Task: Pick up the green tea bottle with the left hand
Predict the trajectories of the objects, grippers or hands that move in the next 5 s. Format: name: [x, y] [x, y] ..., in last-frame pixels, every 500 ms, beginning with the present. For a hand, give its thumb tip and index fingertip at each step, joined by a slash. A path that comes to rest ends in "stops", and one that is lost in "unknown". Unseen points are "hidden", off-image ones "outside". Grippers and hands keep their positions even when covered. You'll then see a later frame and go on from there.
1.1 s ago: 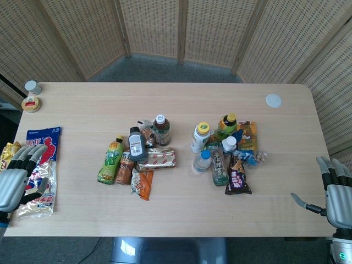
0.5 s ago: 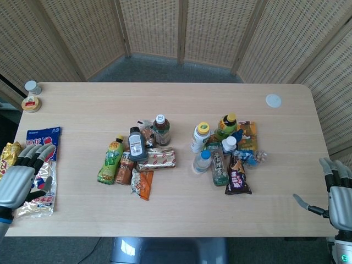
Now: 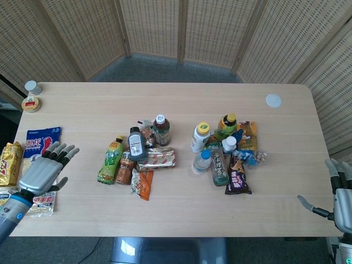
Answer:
green tea bottle with yellow cap: [111, 161] [111, 161] [111, 161] [111, 160] [107, 159] [106, 159] [101, 163] [99, 169] [95, 170] [90, 162] [69, 132]
left robot hand: [67, 178]/[79, 149] [81, 180]/[101, 151] [95, 177]/[118, 152] [98, 179]/[123, 155] [93, 179]/[116, 154] [94, 180]/[114, 155] [92, 182]/[109, 157] [91, 182]/[107, 157] [90, 179]/[100, 159] [88, 171]/[94, 153] [78, 143]/[78, 123]
right robot hand: [298, 196]/[326, 160] [307, 197]/[339, 162] [316, 199]/[351, 164] [321, 200]/[351, 165] [321, 201]/[351, 166] [324, 202]/[351, 168] [326, 203]/[351, 169] [327, 203]/[351, 169] [325, 202]/[351, 168] [320, 200]/[351, 166] [309, 199]/[343, 164]

